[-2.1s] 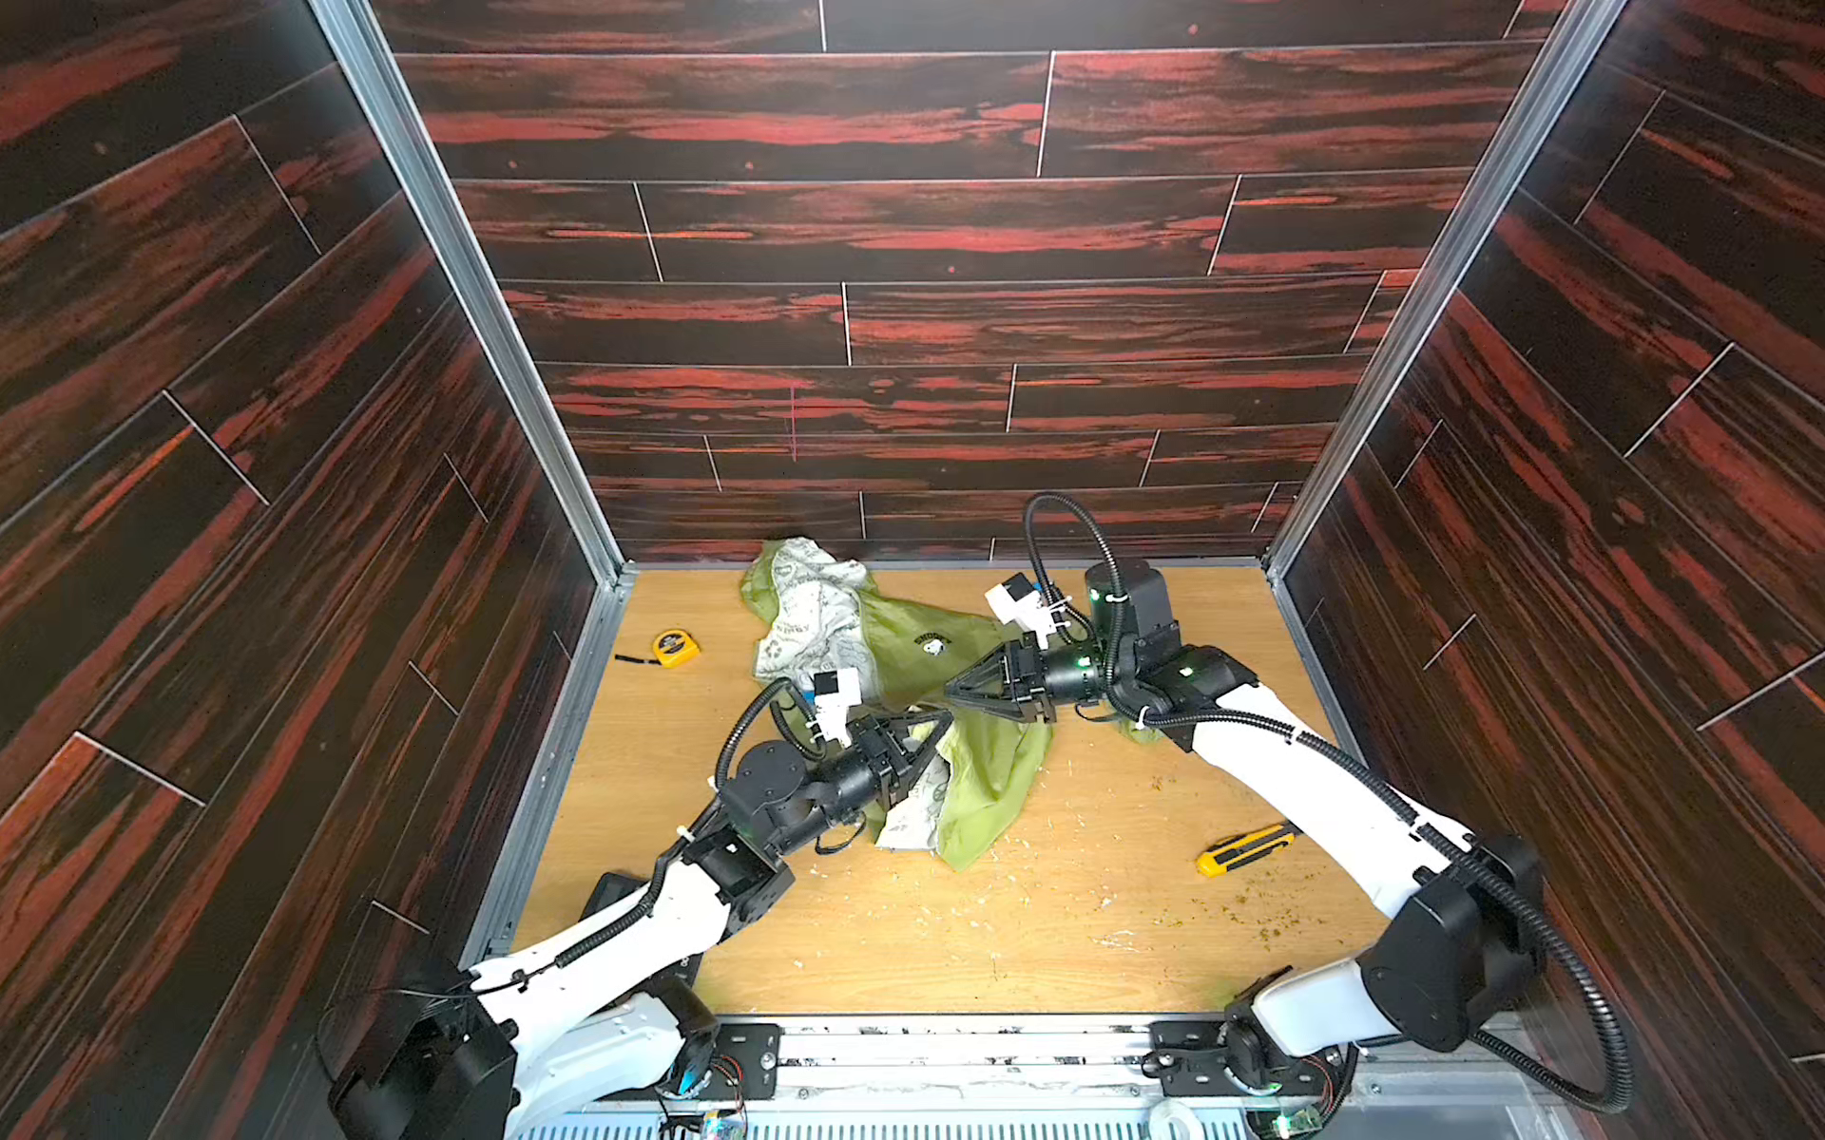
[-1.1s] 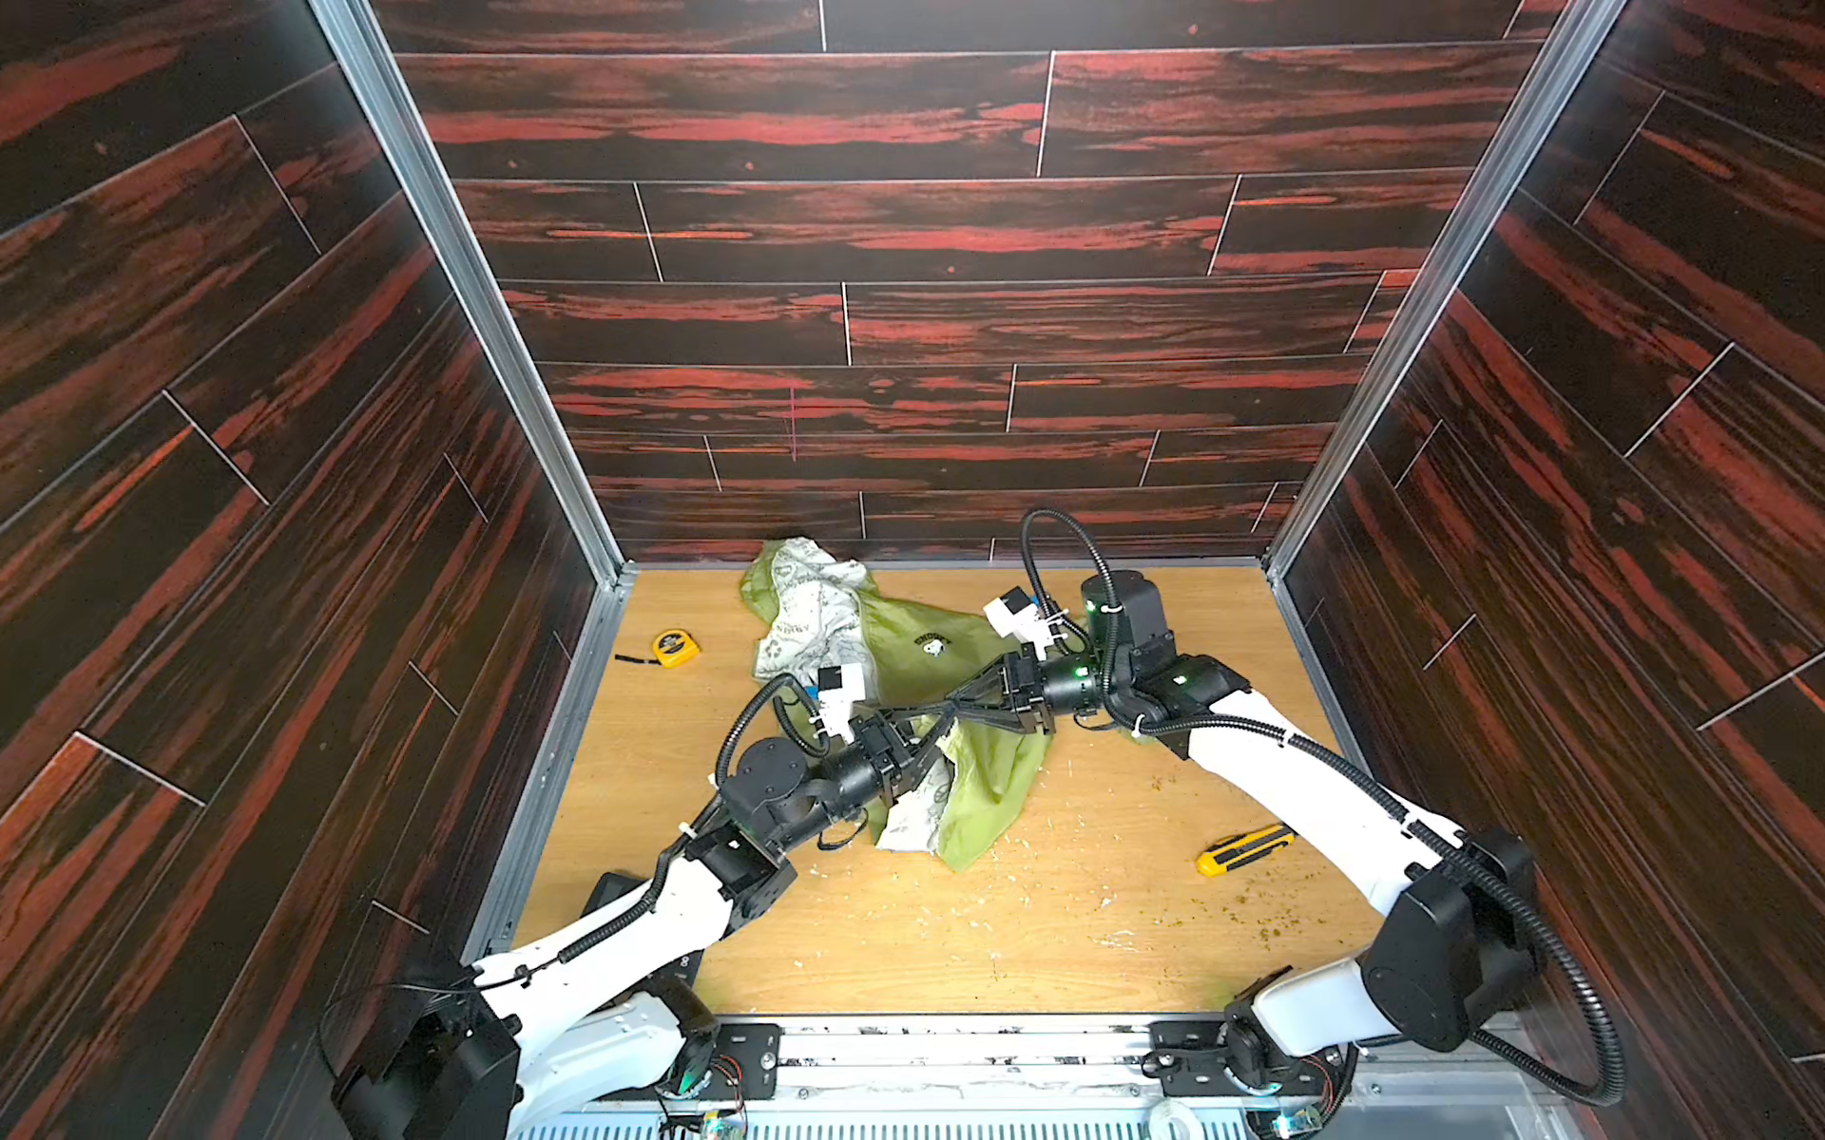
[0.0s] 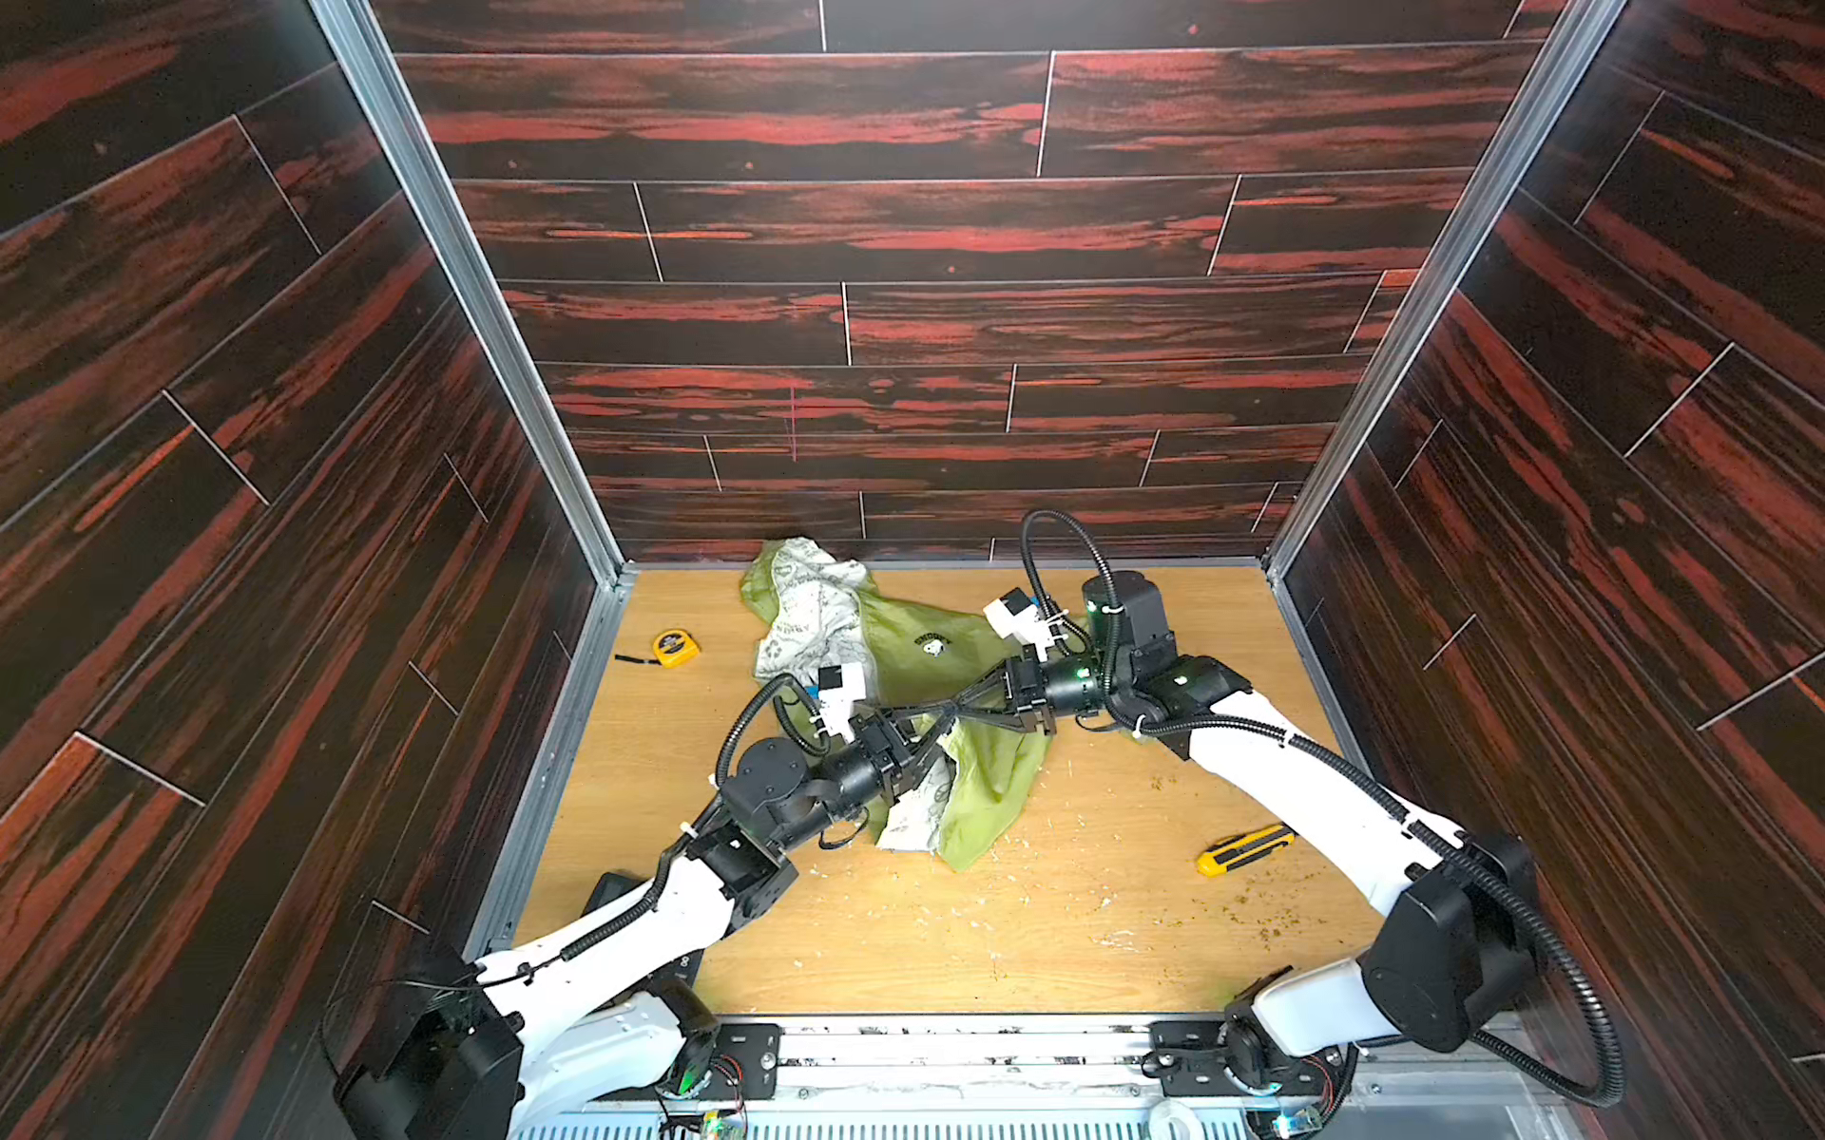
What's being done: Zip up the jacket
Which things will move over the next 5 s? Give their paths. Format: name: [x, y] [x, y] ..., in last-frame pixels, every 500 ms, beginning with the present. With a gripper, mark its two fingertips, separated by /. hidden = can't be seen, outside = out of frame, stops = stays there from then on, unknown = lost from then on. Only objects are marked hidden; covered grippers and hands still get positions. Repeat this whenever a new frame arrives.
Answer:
robot's left gripper: [956, 722]/[957, 707] [958, 722]/[959, 707] [952, 729]/[954, 713] [962, 729]/[966, 719] [967, 732]/[969, 724] [957, 734]/[959, 729] [932, 743]/[932, 742] [917, 753]/[923, 733] [919, 736]/[924, 717] stops

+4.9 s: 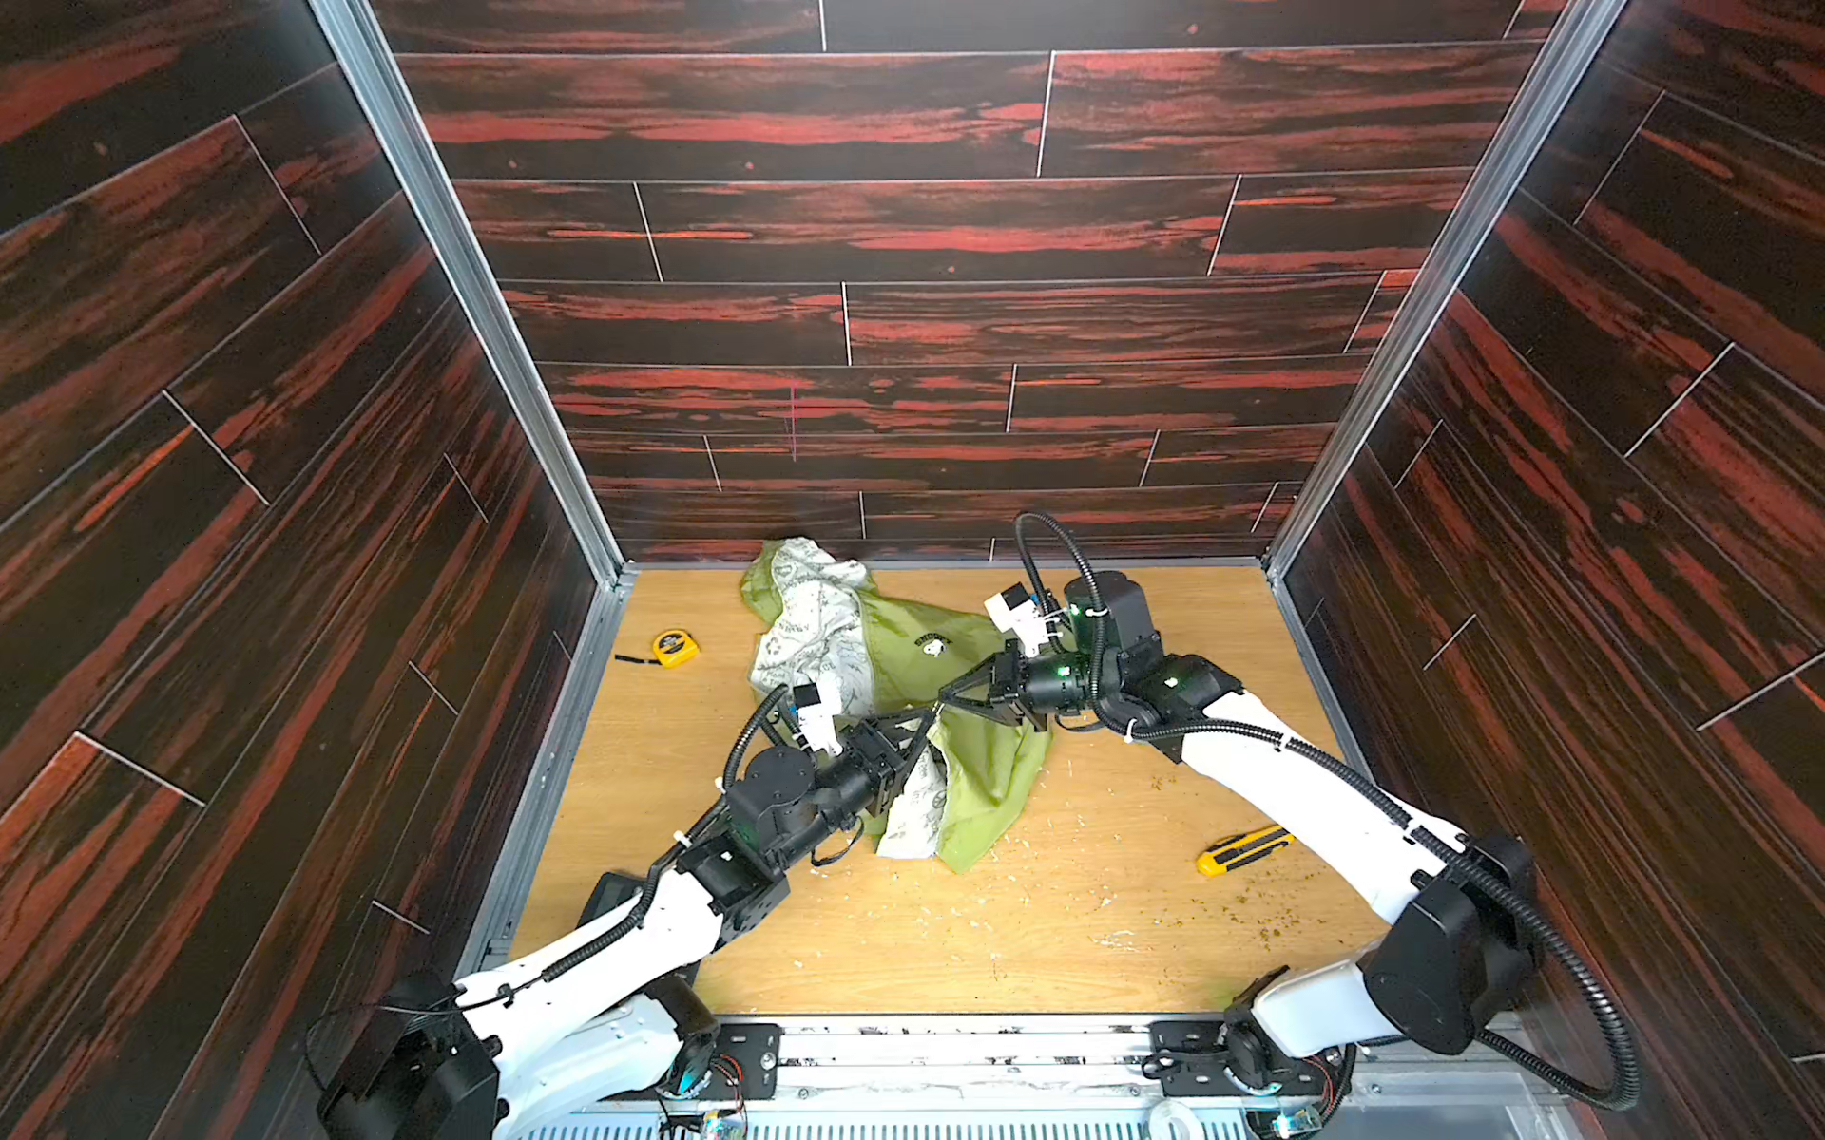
green jacket with white patterned lining: [921, 698] [921, 698] [921, 699] [921, 703] [921, 704] [921, 704] [921, 707] [921, 711] [922, 719] [920, 728] [900, 730]
robot's left gripper: [928, 727]/[932, 713] [935, 740]/[944, 722] [936, 736]/[936, 735] [908, 762]/[909, 761] [889, 767]/[896, 749] [894, 754]/[894, 754] [872, 764]/[872, 763] [866, 774]/[867, 772] [839, 798]/[840, 796] [805, 817]/[806, 815] [774, 794]/[776, 791]
robot's right gripper: [940, 696]/[940, 696] [938, 693]/[938, 693] [938, 694]/[938, 694] [931, 717]/[931, 717] [925, 714]/[925, 714] [921, 722]/[921, 722] [919, 718]/[919, 718] [921, 719]/[921, 719] [960, 651]/[994, 664] [1042, 674]/[1083, 694] [960, 710]/[993, 727]

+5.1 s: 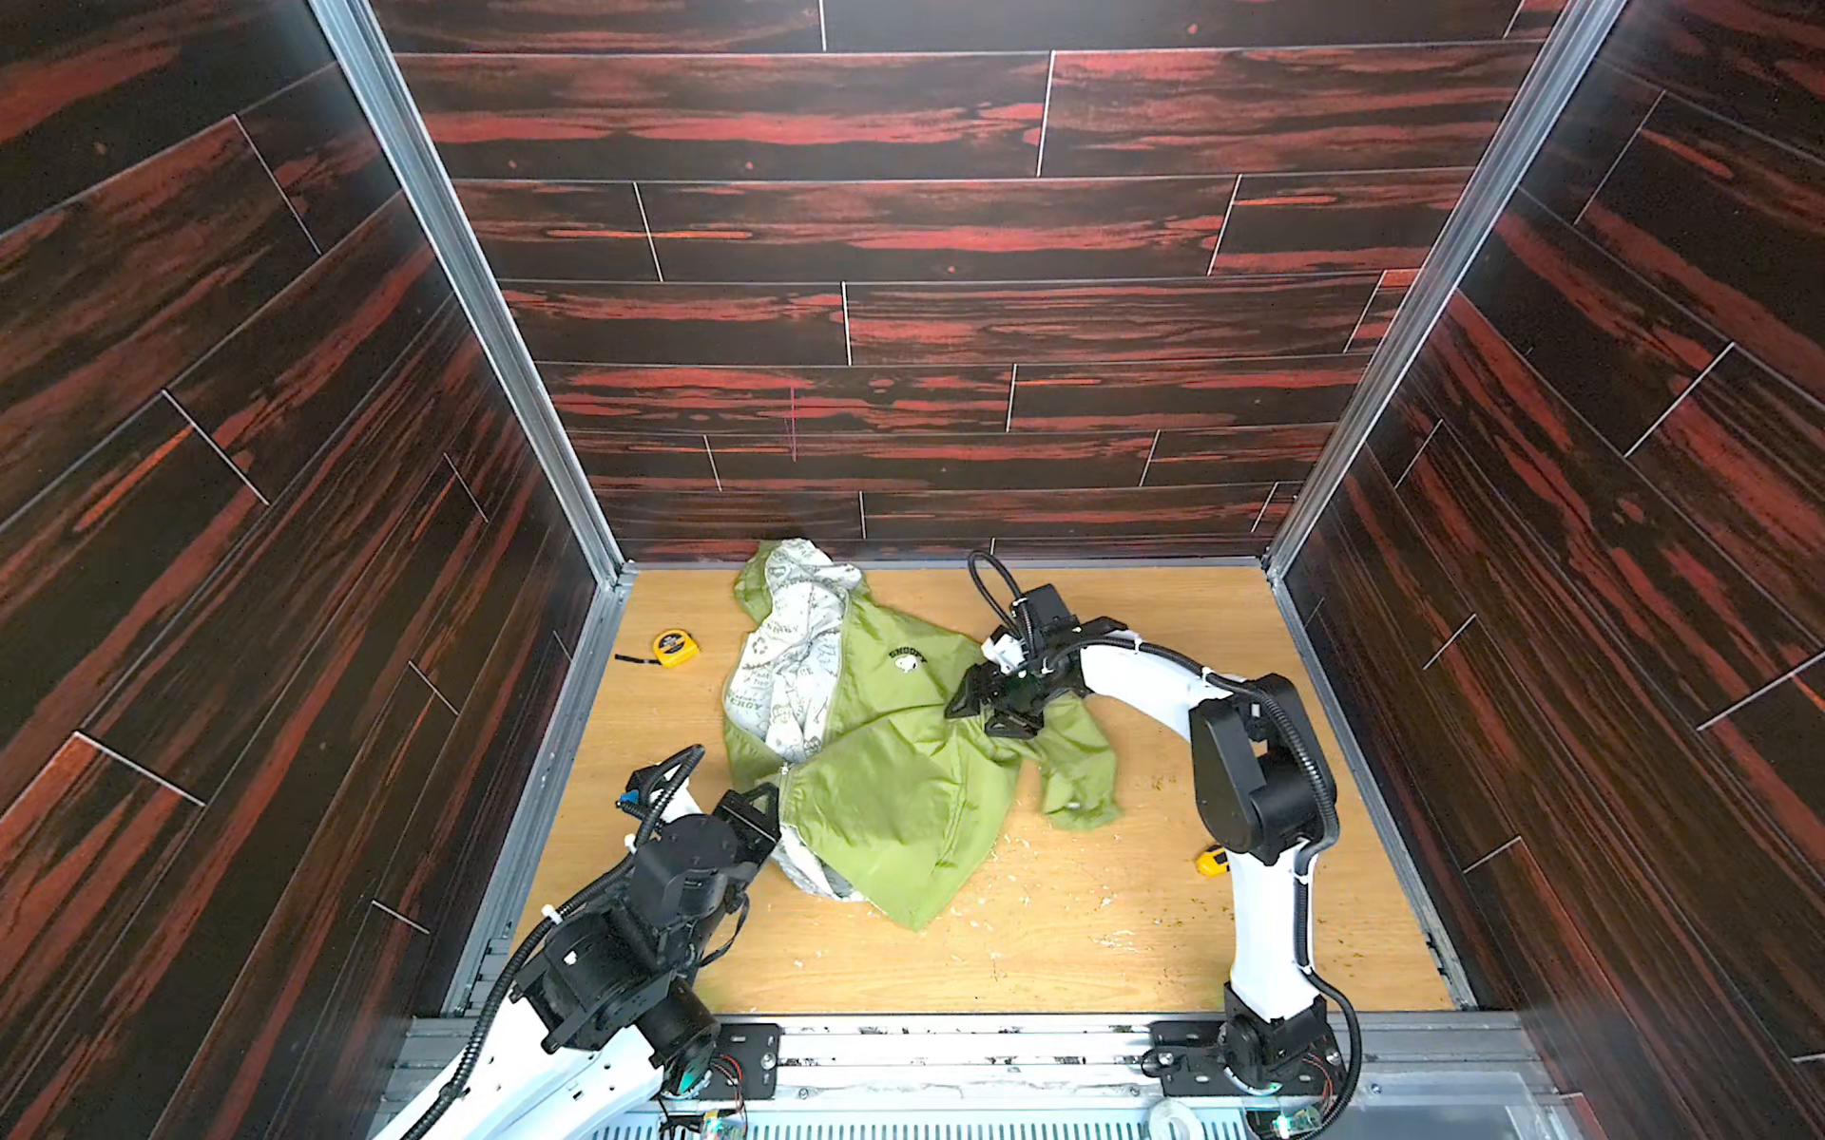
green jacket with white patterned lining: [895, 730] [893, 730] [892, 730] [890, 730] [941, 716] [1016, 710] [989, 702] [927, 673] [886, 669] [891, 699] [893, 704]
robot's left gripper: [772, 792]/[774, 790] [787, 798]/[789, 796] [791, 800]/[793, 798] [786, 807]/[787, 805] [798, 796]/[800, 794] [871, 666]/[873, 665] [820, 622]/[823, 621] [765, 588]/[767, 586] [773, 622]/[776, 621] [759, 758]/[761, 756] [764, 780]/[766, 778]
robot's right gripper: [949, 713]/[983, 730] [955, 589]/[1001, 596] [950, 651]/[995, 657] [955, 667]/[959, 668] [1049, 636]/[1050, 637] [1152, 622]/[1153, 623] [1051, 652]/[1052, 653] [982, 537]/[982, 538] [1003, 704]/[1003, 705] [1039, 581]/[1070, 603] [969, 601]/[1004, 617]

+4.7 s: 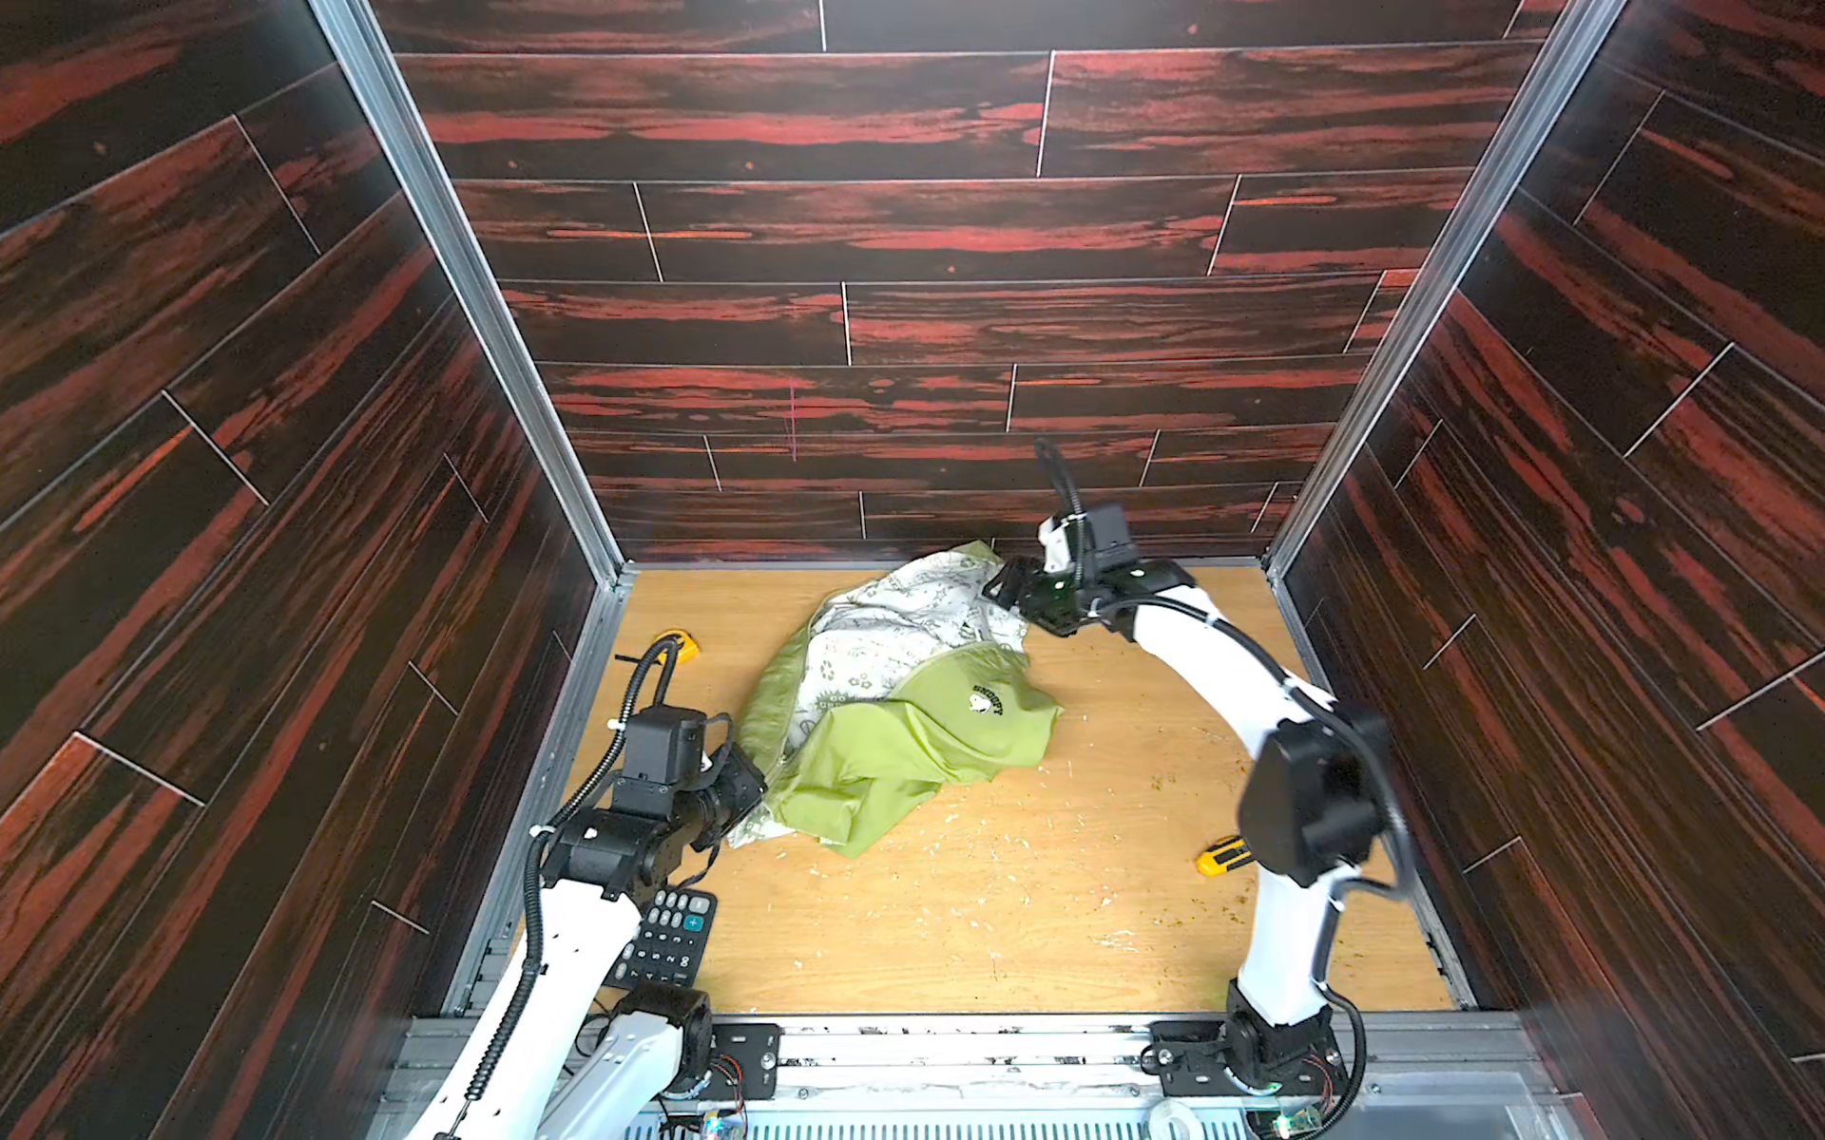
green jacket with white patterned lining: [893, 704] [893, 704] [893, 704] [912, 704] [998, 721] [1001, 758] stops
robot's left gripper: [760, 779]/[762, 777] [768, 781]/[770, 779] [769, 793]/[771, 791] [762, 802]/[764, 800] [765, 749]/[768, 748] [770, 729]/[773, 727] [762, 745]/[764, 744] [762, 750]/[765, 748] [757, 770]/[760, 769] stops
robot's right gripper: [986, 591]/[1021, 609] [956, 590]/[989, 606] [947, 612]/[969, 625] [992, 599]/[993, 599] [1116, 602]/[1116, 602] [1132, 691]/[1159, 716] [1096, 630]/[1127, 653] [1030, 617]/[1062, 637] [1001, 586]/[1021, 609] [985, 616]/[998, 637] [984, 631]/[995, 649]

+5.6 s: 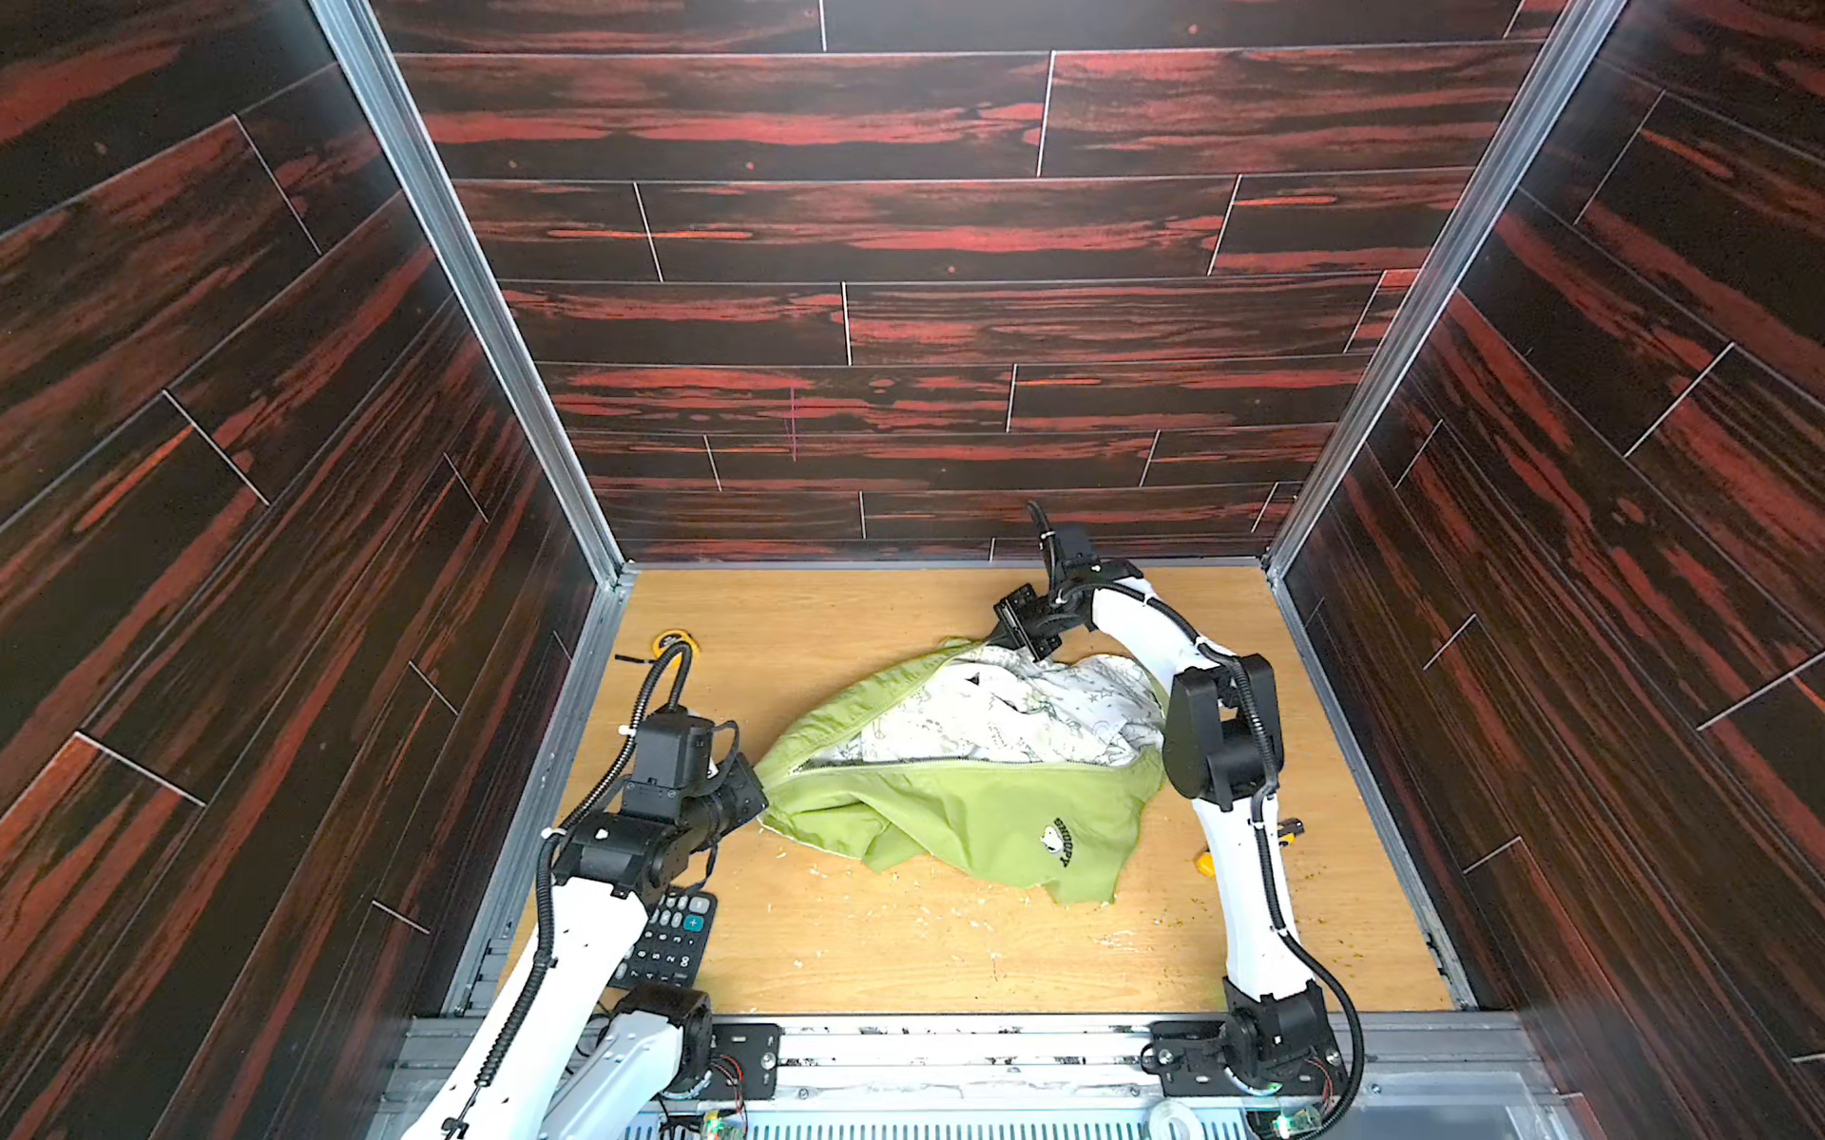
robot's left gripper: [751, 786]/[753, 784] [758, 761]/[760, 760] [766, 745]/[768, 744] [766, 757]/[768, 755] [763, 764]/[765, 763] [762, 769]/[764, 767] [783, 766]/[785, 765] [799, 763]/[802, 760] [800, 788]/[826, 767] [785, 821]/[811, 805] [786, 848]/[811, 832]
robot's right gripper: [988, 639]/[988, 640] [1008, 580]/[1008, 580] [1040, 703]/[1040, 703] [1051, 754]/[1073, 772] [1084, 728]/[1108, 751] [1099, 721]/[1099, 721] [1128, 690]/[1129, 691] [1139, 704]/[1168, 731] [1136, 691]/[1163, 719] stops

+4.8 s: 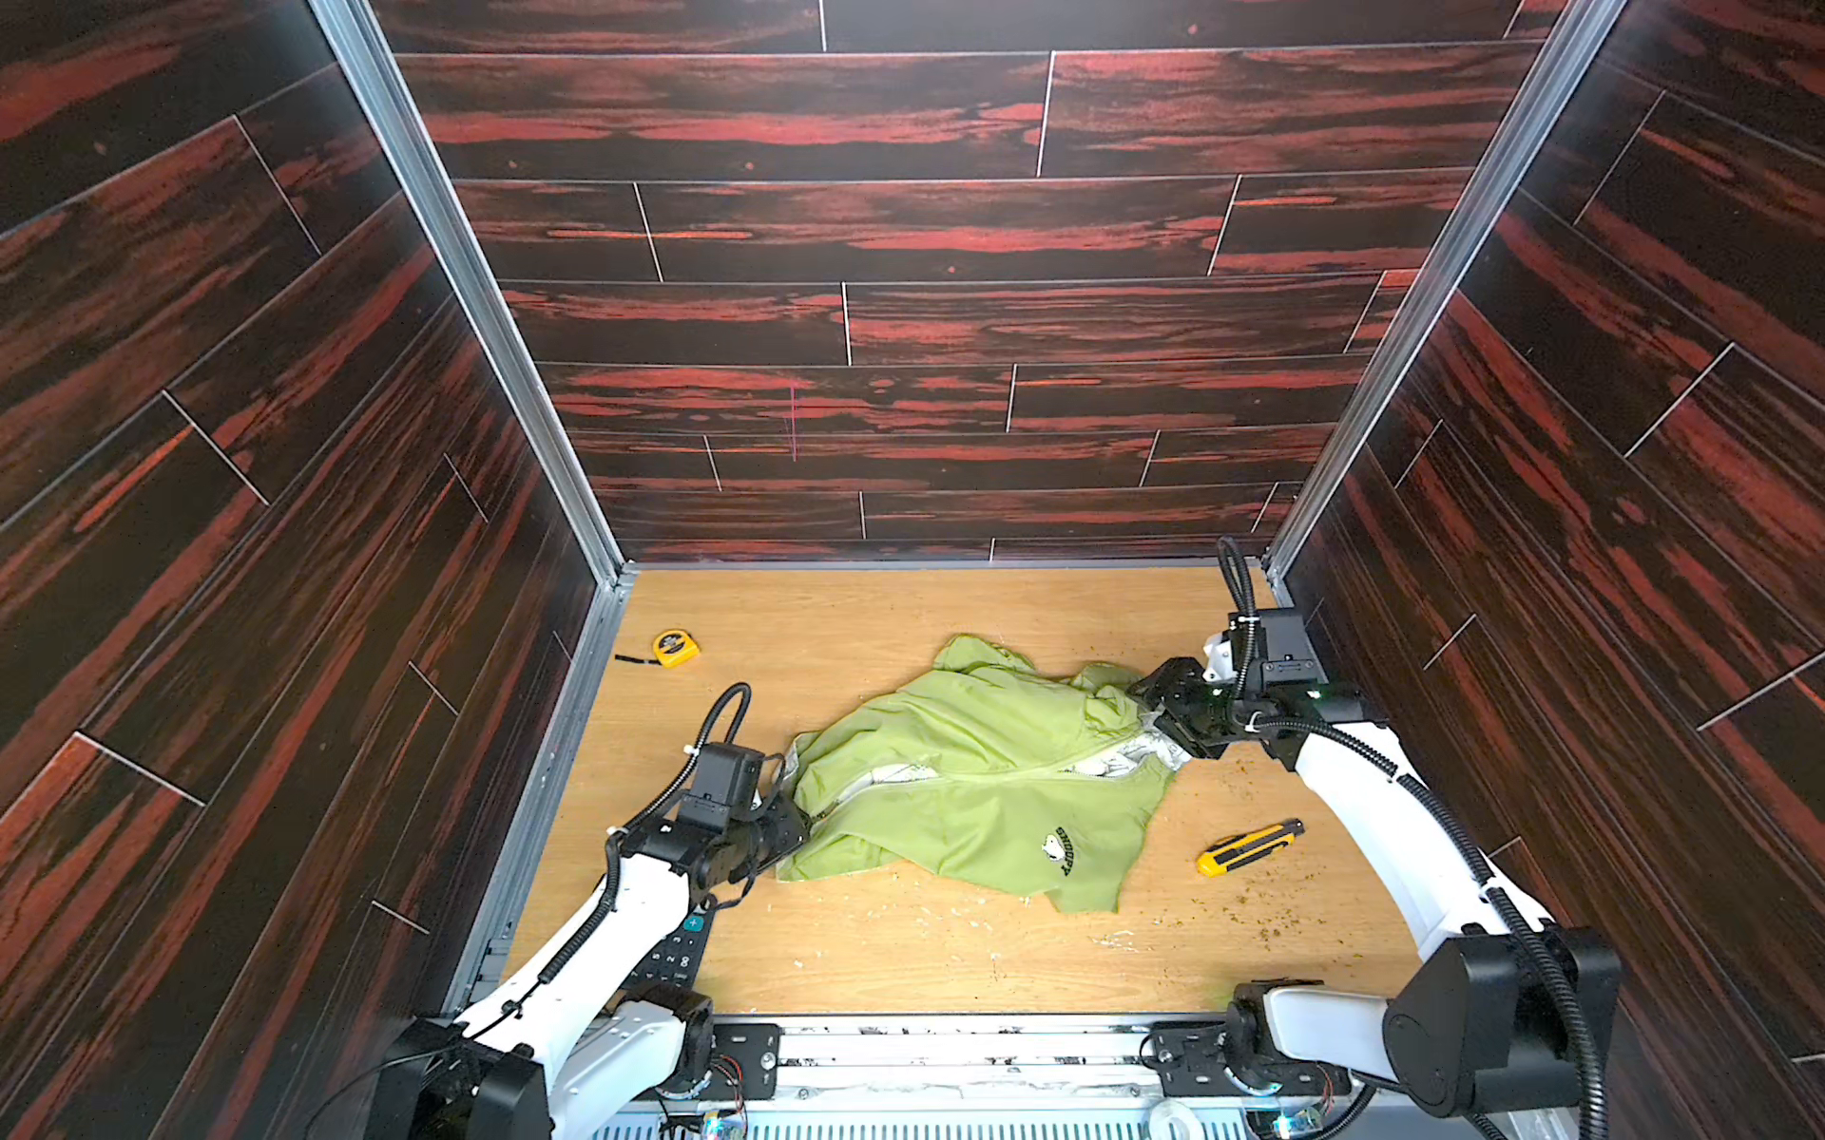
robot's left gripper: [785, 839]/[810, 823] [790, 848]/[812, 832] [805, 838]/[824, 824] [821, 821]/[822, 820] [867, 724]/[867, 723] [892, 704]/[893, 703] stops
robot's right gripper: [1128, 692]/[1153, 720] [1127, 695]/[1152, 723] [1127, 695]/[1152, 723] [1122, 687]/[1146, 713] [996, 660]/[1016, 678] [921, 681]/[939, 704] [882, 683]/[899, 711] [871, 676]/[880, 708] [882, 672]/[883, 699] [897, 666]/[896, 683] [898, 674]/[897, 686]

